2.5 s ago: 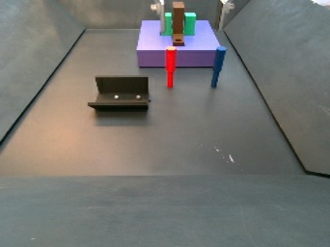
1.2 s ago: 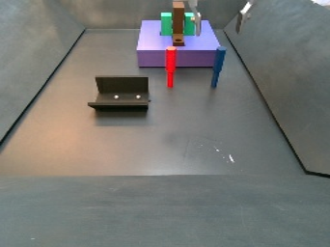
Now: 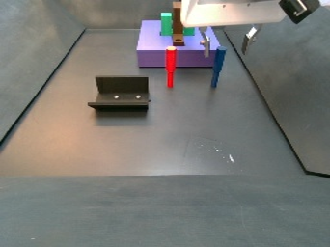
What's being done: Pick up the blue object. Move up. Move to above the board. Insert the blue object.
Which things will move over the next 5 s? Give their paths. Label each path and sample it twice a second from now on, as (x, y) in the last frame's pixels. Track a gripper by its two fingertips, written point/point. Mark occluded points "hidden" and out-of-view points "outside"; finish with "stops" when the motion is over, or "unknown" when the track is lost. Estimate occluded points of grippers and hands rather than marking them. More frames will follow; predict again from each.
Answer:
blue peg: (218, 66) (218, 66) (218, 66) (218, 66) (218, 66) (219, 66) (221, 66) (223, 67) (224, 65) (227, 51) hidden
gripper: (206, 55)/(241, 53) (206, 59)/(241, 57) (207, 61)/(242, 59) (206, 60)/(240, 61) (205, 60)/(239, 61) (211, 60)/(233, 61) (216, 60)/(231, 60) (214, 61)/(230, 62) (215, 63)/(230, 63) (218, 42)/(235, 42) outside

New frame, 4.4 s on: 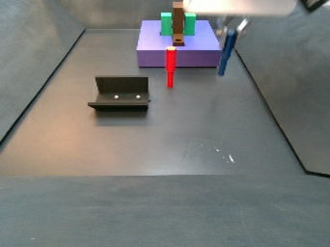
blue peg: (227, 51) hidden hidden hidden hidden hidden (171, 1) (173, 2) (175, 5) (176, 8) (176, 12)
gripper: (218, 46)/(235, 46) outside outside outside outside outside outside outside outside outside (168, 0)/outside

